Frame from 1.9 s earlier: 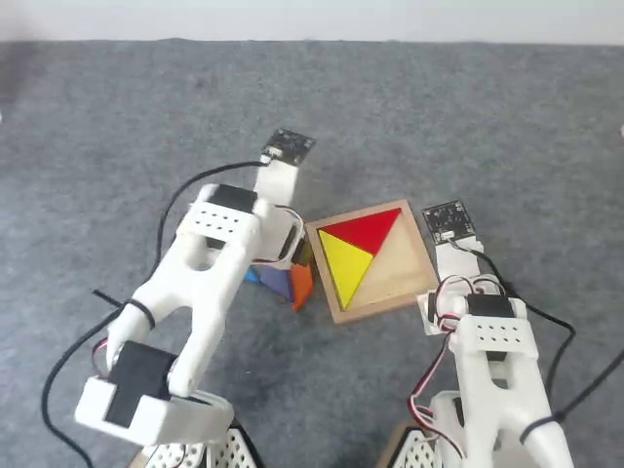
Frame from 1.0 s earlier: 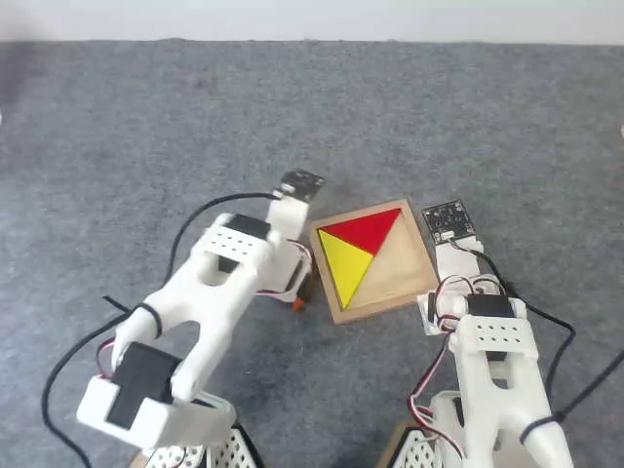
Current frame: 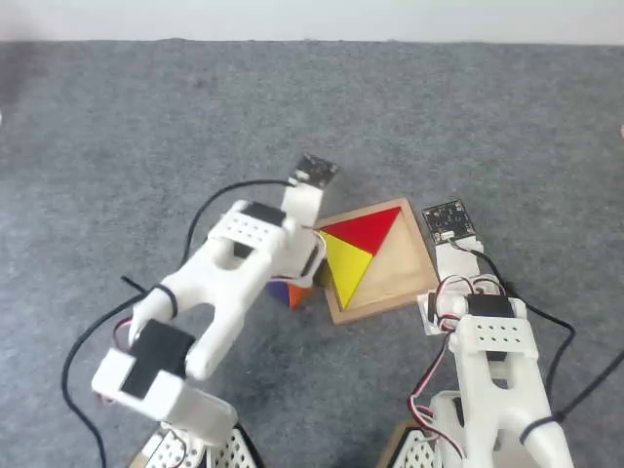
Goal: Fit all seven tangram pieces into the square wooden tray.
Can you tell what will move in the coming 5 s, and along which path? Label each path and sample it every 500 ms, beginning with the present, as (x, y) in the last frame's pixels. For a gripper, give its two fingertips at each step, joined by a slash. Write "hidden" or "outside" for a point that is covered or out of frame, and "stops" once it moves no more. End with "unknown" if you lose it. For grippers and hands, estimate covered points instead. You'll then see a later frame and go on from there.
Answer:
orange parallelogram: (299, 281) (286, 290) (289, 298) (285, 306) (280, 319) (282, 319) (283, 316) (287, 318) (287, 316) (288, 312) (287, 308)
dark blue triangle: (277, 285) (255, 299) (255, 299) (254, 301) (253, 303) hidden hidden hidden hidden hidden hidden
left gripper: (291, 265)/(325, 282) (275, 275)/(308, 289) (278, 282)/(310, 298) (279, 288)/(310, 305) (282, 295)/(314, 317) (271, 310)/(304, 332) (263, 316)/(292, 336) (275, 316)/(300, 340) (275, 314)/(295, 334) (276, 310)/(295, 331) (265, 308)/(286, 328)

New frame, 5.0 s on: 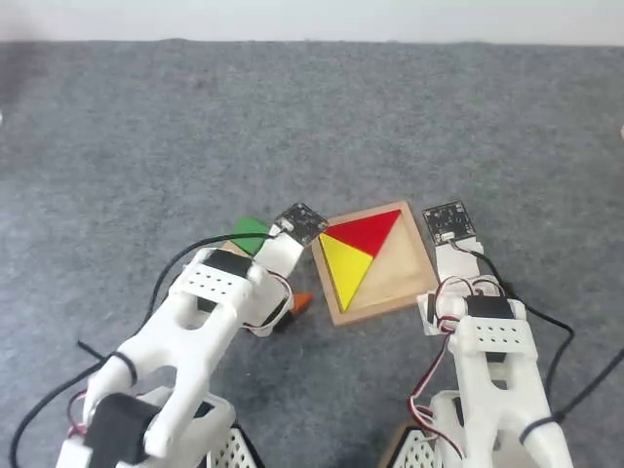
orange parallelogram: (287, 308) (279, 302) (282, 295) (284, 287) (285, 290) (285, 291) (283, 287) (284, 284) (285, 284) (289, 283) (291, 286)
left gripper: (265, 308)/(286, 328) (267, 299)/(289, 319) (272, 280)/(293, 298) (278, 261)/(297, 278) (277, 278)/(304, 300) (279, 282)/(300, 301) (278, 278)/(297, 293) (272, 272)/(299, 292) (268, 269)/(285, 296) (274, 276)/(287, 309) (281, 278)/(291, 301)

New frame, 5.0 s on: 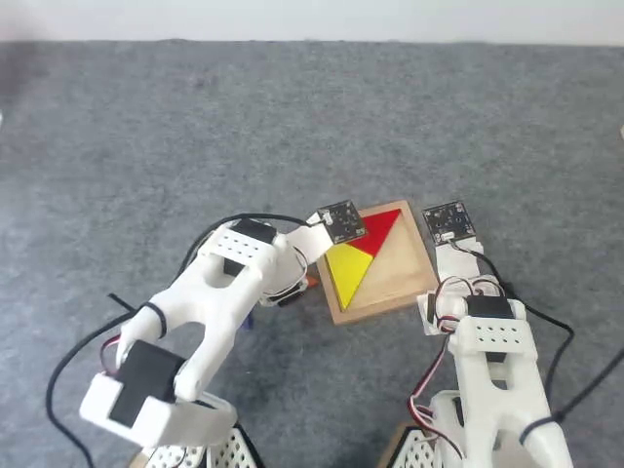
orange parallelogram: (291, 286) (295, 293) (300, 312) (298, 323) (301, 325) (314, 302) (334, 263) (376, 250) (393, 238) stops
left gripper: (281, 278)/(291, 301) (286, 282)/(296, 303) (296, 299)/(306, 321) (299, 308)/(311, 334) (304, 314)/(315, 335) (314, 292)/(327, 311) (333, 253)/(348, 270) (374, 240)/(394, 251) (386, 233)/(409, 238) (356, 197)/(389, 202) (317, 154)/(361, 159)
right gripper: (444, 310)/(456, 308) (444, 310)/(456, 308) (444, 310)/(456, 308) (444, 310)/(456, 308) (444, 310)/(456, 308) (446, 310)/(459, 308) (459, 310)/(472, 308) (477, 306)/(508, 306) (477, 305)/(549, 304) (484, 301)/(551, 300) (492, 295)/(544, 294)

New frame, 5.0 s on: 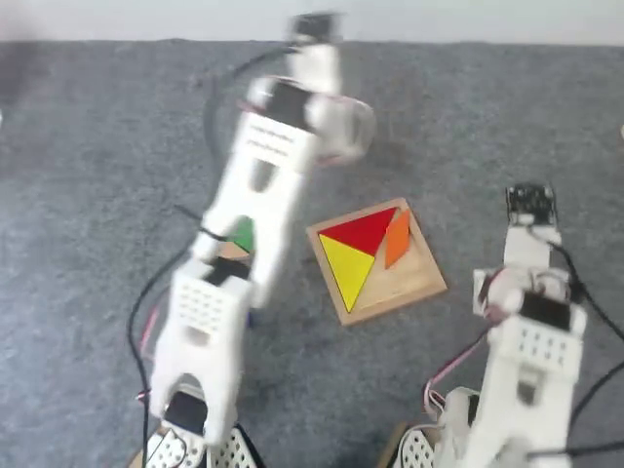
orange parallelogram: (398, 239) (395, 240) (390, 242) (380, 249) (380, 249) (380, 249) hidden hidden hidden (401, 240) (400, 240)
square wooden tray: (375, 260) (371, 260) (365, 259) (354, 257) stops
large yellow triangle: (347, 267) (343, 265) (336, 261) (324, 254) stops
left gripper: (317, 154)/(361, 159) (225, 191)/(269, 187) (152, 228)/(197, 217) (158, 257)/(201, 248) (166, 256)/(207, 249) (176, 259)/(216, 254) stops
right gripper: (492, 295)/(544, 294) (461, 276)/(493, 272) (431, 263)/(447, 255) (407, 266)/(425, 258) (387, 249)/(410, 240) (366, 248)/(393, 237) (366, 251)/(391, 240) (365, 254)/(389, 243) (368, 246)/(392, 237) (385, 236)/(410, 229) (386, 239)/(410, 230)

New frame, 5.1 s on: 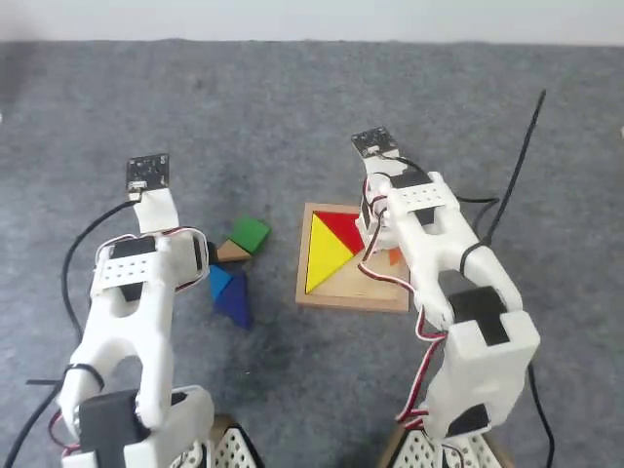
orange parallelogram: (400, 240) (399, 239) hidden (400, 237) (389, 241) (381, 245) stops
right gripper: (385, 240)/(409, 231) (371, 242)/(394, 233) (373, 236)/(394, 229) (407, 226)/(421, 222) (413, 230)/(424, 227) (401, 228)/(413, 225) (397, 221)/(408, 218) (393, 216)/(405, 213) (387, 228)/(399, 224) (378, 248)/(390, 243) (373, 245)/(385, 241)

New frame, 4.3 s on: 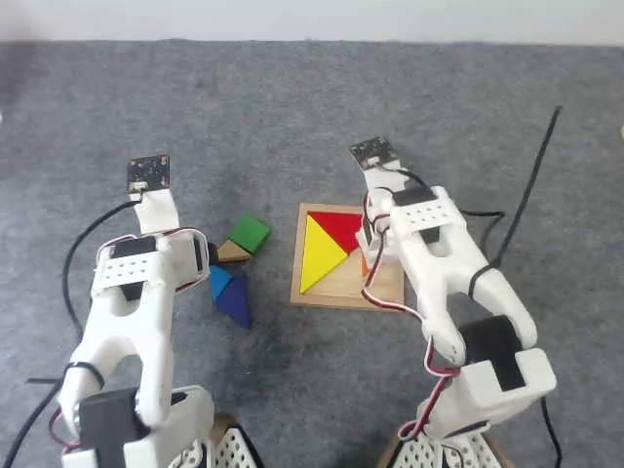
orange parallelogram: (377, 249) (377, 248) (377, 247) (376, 246) hidden hidden hidden (389, 244) stops
right gripper: (380, 249)/(392, 244) (375, 246)/(387, 241) (370, 244)/(382, 239) (365, 242)/(376, 237) (366, 250)/(378, 245) (369, 257)/(381, 252) (375, 254)/(386, 250) (375, 247)/(387, 242) (373, 242)/(385, 237) stops

